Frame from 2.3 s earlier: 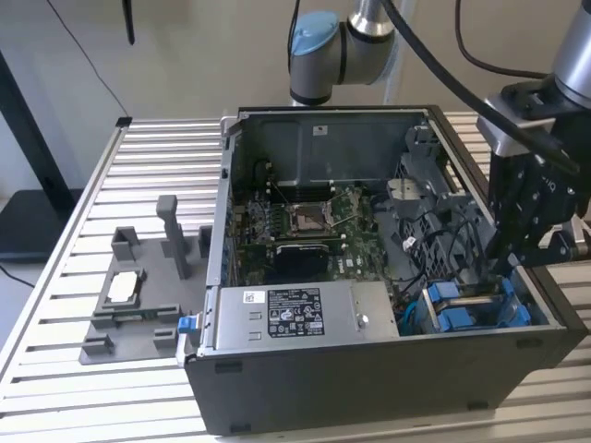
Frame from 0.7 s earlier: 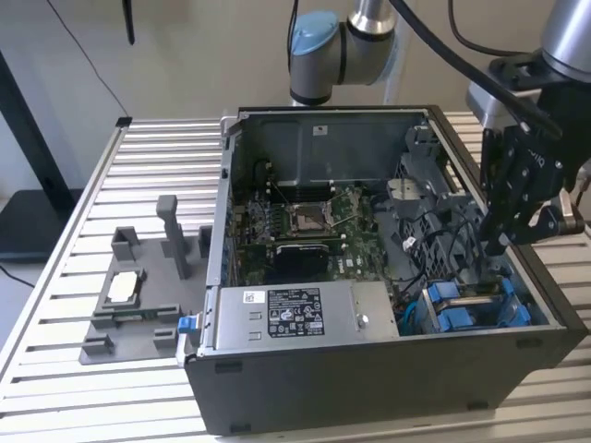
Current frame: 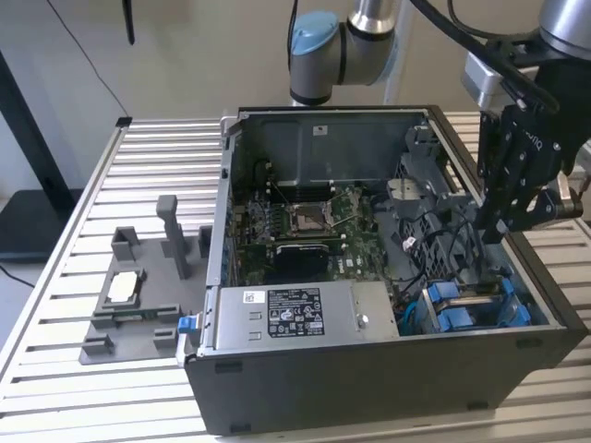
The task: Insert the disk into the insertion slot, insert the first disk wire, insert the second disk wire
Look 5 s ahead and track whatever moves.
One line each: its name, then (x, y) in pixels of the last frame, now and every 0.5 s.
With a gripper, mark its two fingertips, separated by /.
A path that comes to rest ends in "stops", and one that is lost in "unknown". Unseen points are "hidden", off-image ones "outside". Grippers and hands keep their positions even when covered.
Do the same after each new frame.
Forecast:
black two-finger gripper: (484, 237)/(491, 243) (479, 231)/(487, 237) (474, 225)/(481, 231) (468, 220)/(475, 226) (462, 214)/(469, 220) (457, 214)/(465, 219) (452, 214)/(461, 219) (446, 215)/(457, 219) (442, 215)/(453, 220) stops

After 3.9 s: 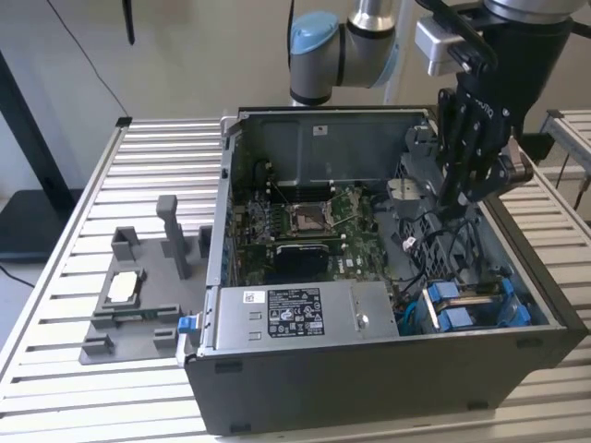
black two-finger gripper: (442, 215)/(453, 220) (442, 216)/(452, 220) (441, 216)/(450, 221) (441, 217)/(449, 222) (440, 218)/(447, 222) (444, 223)/(451, 228) (447, 227)/(454, 232) (450, 229)/(457, 234) (454, 233)/(461, 237) (458, 237)/(464, 242) (460, 242)/(467, 246)

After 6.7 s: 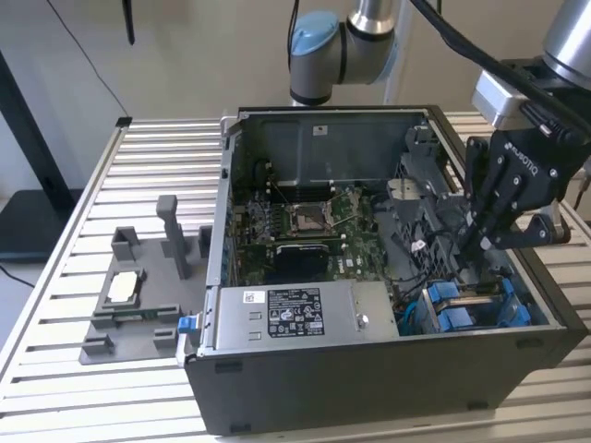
black two-finger gripper: (462, 257)/(468, 261) (465, 261)/(471, 266) (467, 265)/(474, 269) (469, 269)/(475, 274) (471, 273)/(478, 278) (473, 277)/(479, 282) (473, 280)/(480, 285) stops

